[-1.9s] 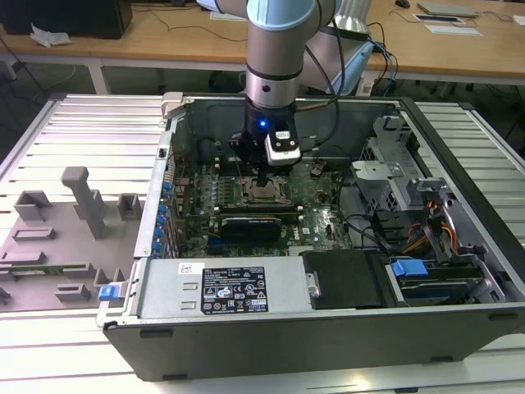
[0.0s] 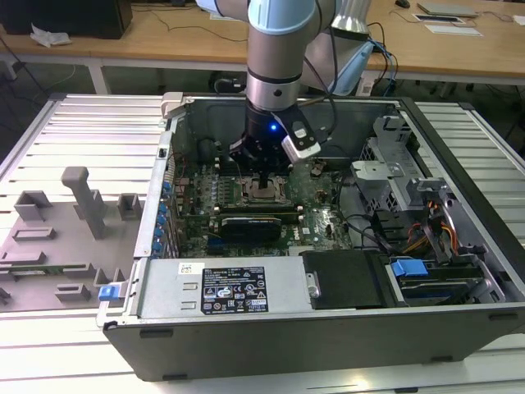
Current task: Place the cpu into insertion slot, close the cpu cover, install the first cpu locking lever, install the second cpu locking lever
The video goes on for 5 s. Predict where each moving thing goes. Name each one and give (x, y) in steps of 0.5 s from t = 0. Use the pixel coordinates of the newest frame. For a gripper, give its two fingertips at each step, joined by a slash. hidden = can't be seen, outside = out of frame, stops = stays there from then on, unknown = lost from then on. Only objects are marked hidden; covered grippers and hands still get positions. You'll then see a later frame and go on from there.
gripper: (263, 186)/(262, 186) (264, 188)/(264, 188) (261, 189)/(261, 189) (254, 189)/(253, 189) (249, 190)/(249, 190) (247, 193)/(247, 193) (247, 193)/(247, 193) (247, 191)/(247, 191) (250, 189)/(250, 189) (262, 189)/(262, 189) (265, 186)/(264, 186)

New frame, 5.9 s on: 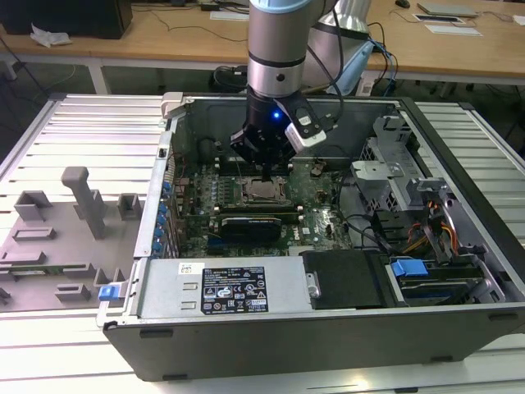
gripper: (266, 179)/(266, 179) (266, 178)/(266, 179) (266, 178)/(266, 178) (266, 178)/(266, 178) (261, 178)/(261, 178) (252, 177)/(251, 177) (238, 176)/(238, 176) (231, 176)/(231, 176) (230, 175)/(230, 175) (230, 175)/(230, 175) (230, 171)/(230, 171)

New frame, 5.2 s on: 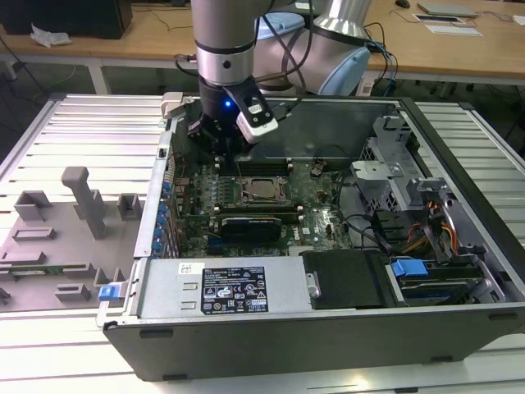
metal cpu locking lever: (239, 167) (239, 167) (239, 167) (239, 167) (241, 168) (250, 169) (255, 169) stops
gripper: (230, 170)/(230, 170) (230, 165)/(230, 165) (228, 162)/(228, 162) (227, 158)/(227, 158) (230, 158)/(230, 158) (238, 158)/(238, 158) (249, 159)/(249, 159) (257, 159)/(256, 159) (257, 159)/(257, 159) (261, 159)/(261, 159) (266, 158)/(265, 158)

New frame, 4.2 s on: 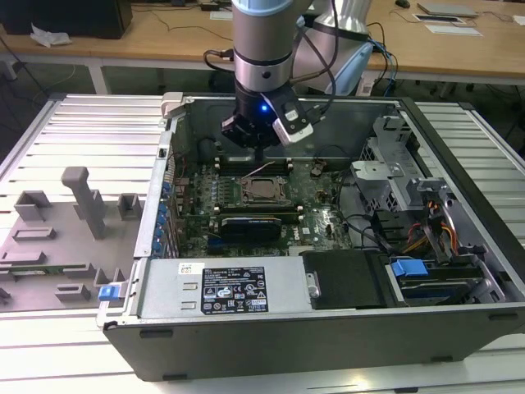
gripper: (258, 159)/(258, 159) (263, 159)/(263, 159) (267, 159)/(266, 159) (266, 162)/(266, 162) (266, 162)/(265, 162) (266, 163)/(265, 163) (267, 163)/(267, 163) (269, 164)/(269, 164) stops

